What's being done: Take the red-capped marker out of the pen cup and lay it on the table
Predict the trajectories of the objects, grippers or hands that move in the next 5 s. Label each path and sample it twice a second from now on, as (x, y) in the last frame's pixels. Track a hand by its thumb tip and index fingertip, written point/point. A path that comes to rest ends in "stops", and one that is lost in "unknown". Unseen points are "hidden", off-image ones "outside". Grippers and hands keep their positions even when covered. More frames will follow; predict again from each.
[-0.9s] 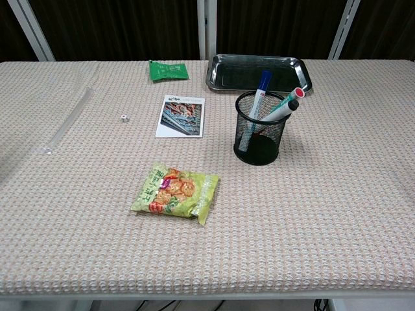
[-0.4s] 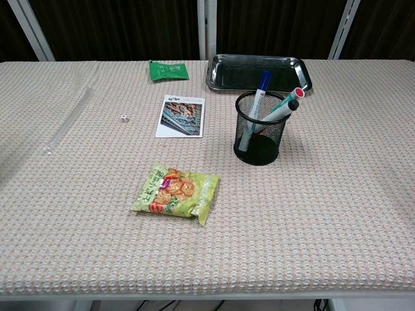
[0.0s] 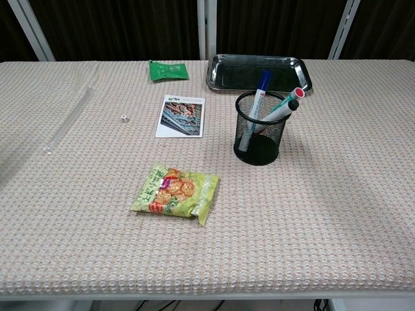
red-capped teal marker: (277, 112) (277, 112) (277, 112) (277, 112) (277, 112) (277, 112) (278, 111) (302, 86) (365, 57) (363, 103) (337, 139)
five-fingered robot hand: outside (326, 116)/(288, 62) (318, 117)/(289, 74) (303, 114)/(285, 82) (298, 111)/(285, 87) (292, 108)/(287, 94) (291, 106)/(289, 93) (326, 82)/(320, 68) (393, 53)/(390, 37) (390, 93)/(385, 78) outside

